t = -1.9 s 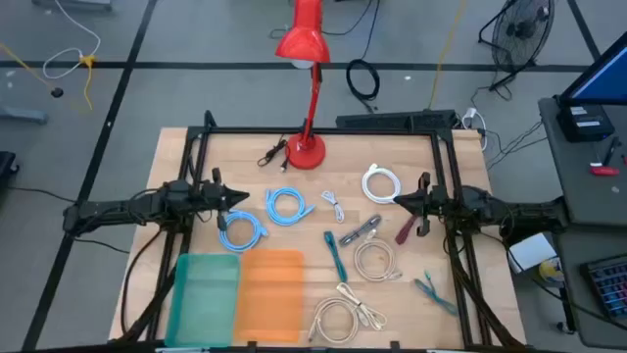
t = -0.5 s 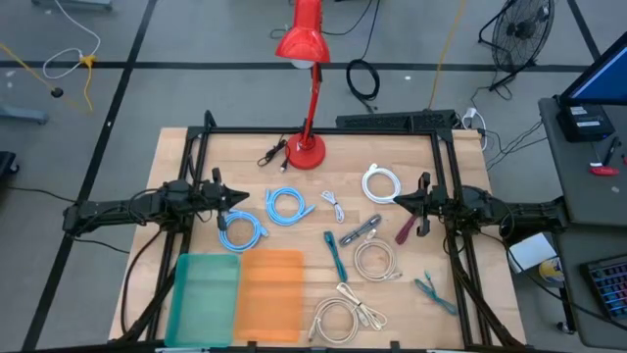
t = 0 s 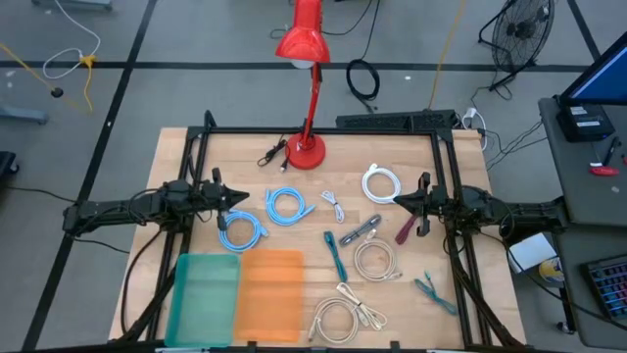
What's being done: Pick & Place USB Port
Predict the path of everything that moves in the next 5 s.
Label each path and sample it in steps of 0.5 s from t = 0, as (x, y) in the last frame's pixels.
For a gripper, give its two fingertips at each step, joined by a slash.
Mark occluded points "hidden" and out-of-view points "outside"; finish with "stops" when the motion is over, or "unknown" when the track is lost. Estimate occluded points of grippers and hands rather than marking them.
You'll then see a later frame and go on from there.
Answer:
robot's left gripper: (250, 196)/(250, 197) (250, 196)/(250, 197) (250, 196)/(250, 197) (237, 176)/(236, 177) (208, 158)/(207, 158) (231, 157)/(230, 157) (263, 177)/(263, 178) (274, 197)/(274, 198) (275, 202)/(275, 203) stops
robot's right gripper: (392, 202)/(392, 202) (392, 202)/(392, 202) (392, 202)/(392, 202) (392, 202)/(392, 202) (392, 202)/(392, 202) (392, 202)/(392, 202) (392, 202)/(392, 202) (392, 200)/(392, 200) (401, 178)/(401, 178) (434, 147)/(434, 147) (431, 145)/(431, 142)

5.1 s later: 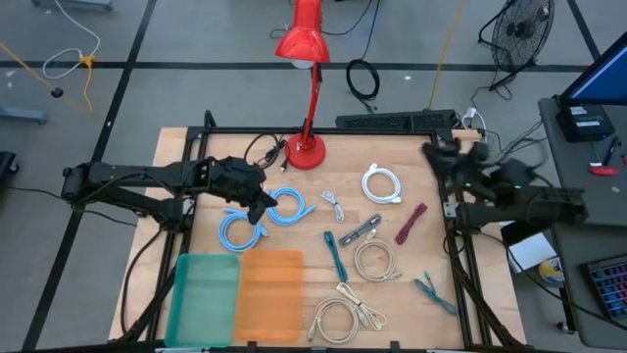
coiled light blue cable: (287, 206) (287, 206) (287, 206) (287, 206) (287, 206) (287, 206) (286, 205) (286, 205) (282, 207) (276, 209) (270, 212)
robot's left gripper: (277, 203)/(278, 204) (277, 207)/(278, 208) (277, 208)/(277, 209) (257, 191)/(266, 204) (262, 205)/(272, 213) (262, 201)/(271, 208) (266, 198)/(276, 205) (265, 199)/(274, 206) (264, 199)/(271, 203) (262, 199)/(262, 199) (256, 203)/(257, 203)
robot's right gripper: (415, 149)/(416, 145) (372, 183)/(378, 176) (374, 207)/(381, 198) (372, 210)/(381, 203) (361, 207)/(369, 201) (357, 206)/(364, 200) stops

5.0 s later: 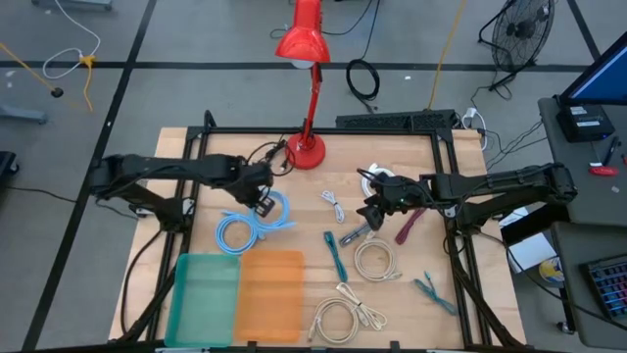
coiled light blue cable: (270, 212) (241, 273) (206, 285) (206, 296) (205, 294) (205, 293) (207, 293) (214, 288) (219, 284) stops
green plastic tray: (203, 300) (203, 300) (203, 300) (203, 300) (203, 300) (203, 300) (203, 300) (208, 293) (213, 290) stops
robot's left gripper: (256, 203)/(257, 203) (227, 260)/(227, 260) (195, 274)/(196, 274) (192, 280)/(192, 280) (192, 277)/(193, 278) (195, 283)/(199, 288) (211, 290)/(211, 290) (220, 282)/(220, 282) (232, 278)/(232, 278) (235, 268)/(235, 268) (232, 267)/(232, 267)
robot's right gripper: (356, 210)/(363, 202) (360, 216)/(365, 207) (362, 224)/(367, 216) (364, 234)/(368, 226) stops

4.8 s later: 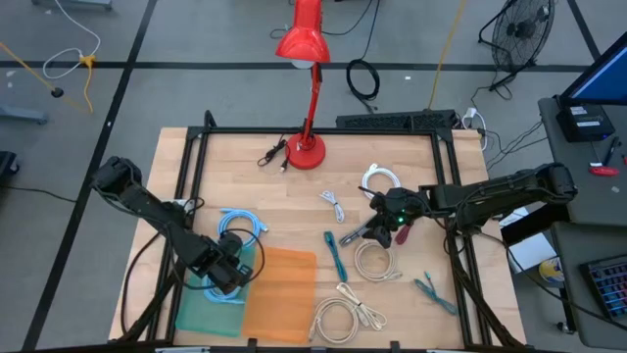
coiled light blue cable: (221, 282) (221, 282) (222, 281) (222, 280) (222, 280) (222, 280) (222, 280) (222, 278) (220, 272) (218, 267) (218, 266)
robot's left gripper: (235, 264)/(235, 264) (221, 271)/(221, 271) (211, 295)/(211, 295) (225, 311)/(225, 311) (233, 308)/(233, 308) (233, 309)/(233, 309) (233, 311)/(233, 311) (238, 307)/(238, 307) (233, 289)/(233, 289) (238, 277)/(238, 277) (233, 273)/(233, 273)

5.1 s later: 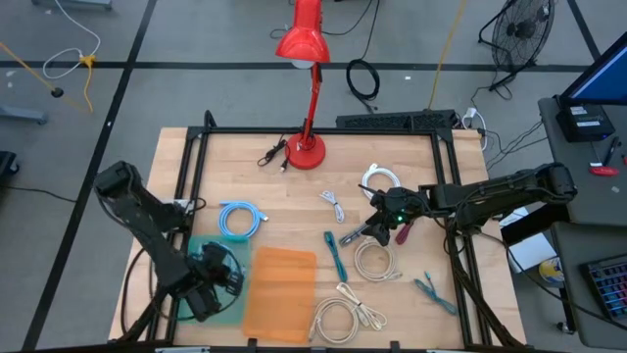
coiled light blue cable: (240, 220) (240, 220) (240, 220) (240, 220) (238, 212) (235, 203) (232, 194) (225, 230) (218, 265) (212, 301) (212, 304)
robot's left gripper: (230, 267)/(230, 267) (226, 220)/(226, 220) (228, 183)/(233, 188) (239, 191)/(239, 202) (244, 205)/(242, 214) (240, 202)/(241, 204) (224, 183)/(225, 185) (211, 228)/(212, 230) (214, 270)/(214, 272) (210, 279)/(211, 281) (205, 284)/(205, 287)
robot's right gripper: (361, 232)/(365, 224) (361, 231)/(365, 223) (359, 224)/(365, 217) (359, 221)/(365, 215) (358, 219)/(365, 213) (358, 219)/(365, 213) (358, 217)/(365, 212) (359, 212)/(366, 207) stops

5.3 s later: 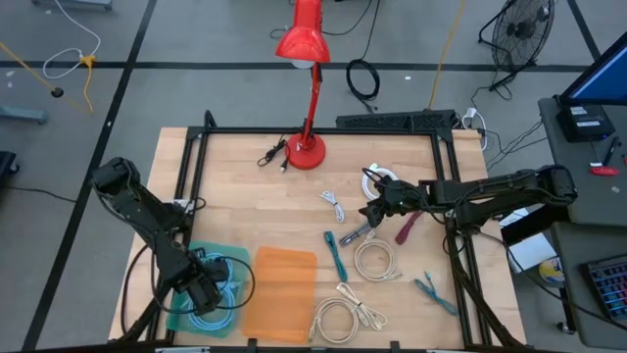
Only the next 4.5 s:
robot's left gripper: (203, 279)/(205, 288) (202, 283)/(203, 290) (213, 260)/(213, 260) (231, 249)/(231, 249) (252, 257)/(252, 257) (241, 253)/(241, 253) (243, 250)/(243, 250) (240, 231)/(240, 231) (243, 230)/(243, 230) (236, 240)/(236, 240)
robot's right gripper: (359, 209)/(366, 204) (359, 209)/(366, 204) (359, 209)/(366, 204) (359, 209)/(366, 204) (359, 209)/(366, 204) (359, 208)/(366, 203) (359, 208)/(366, 202) (362, 211)/(370, 207) (355, 217)/(360, 212) (353, 220)/(356, 215)

